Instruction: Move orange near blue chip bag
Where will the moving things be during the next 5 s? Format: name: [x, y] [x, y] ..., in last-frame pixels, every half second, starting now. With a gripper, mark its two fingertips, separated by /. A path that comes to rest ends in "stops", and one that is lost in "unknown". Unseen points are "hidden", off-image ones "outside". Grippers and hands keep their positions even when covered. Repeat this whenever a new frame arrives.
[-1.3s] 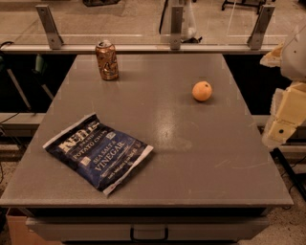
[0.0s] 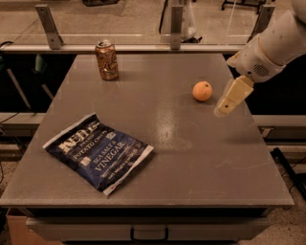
orange: [202, 91] [202, 91] [202, 91] [203, 90] [206, 84] [202, 85] [195, 89] [169, 94] [147, 101] [135, 109] [133, 118]
robot gripper: [218, 113]/[228, 62] [207, 110]/[219, 67] [200, 106]/[208, 77] [198, 100]/[201, 85] [202, 93]/[202, 80] [198, 95]/[199, 81] [192, 99]/[192, 85] [167, 106]/[167, 88] [145, 114]/[144, 93] [134, 123]/[133, 100] [131, 131]/[131, 109]

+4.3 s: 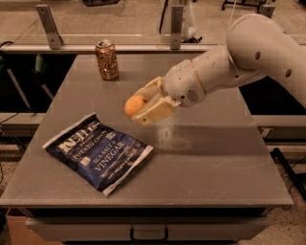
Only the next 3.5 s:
orange: [136, 107] [134, 115] [134, 123] [143, 123] [144, 124] [142, 123] [140, 118] [137, 114]
robot gripper: [135, 120]/[133, 98] [132, 128]/[131, 106] [132, 137]/[131, 114] [136, 147]/[134, 108] [140, 151]/[139, 100] [146, 148]/[146, 92] [169, 126]/[176, 73] [189, 107]/[202, 57]

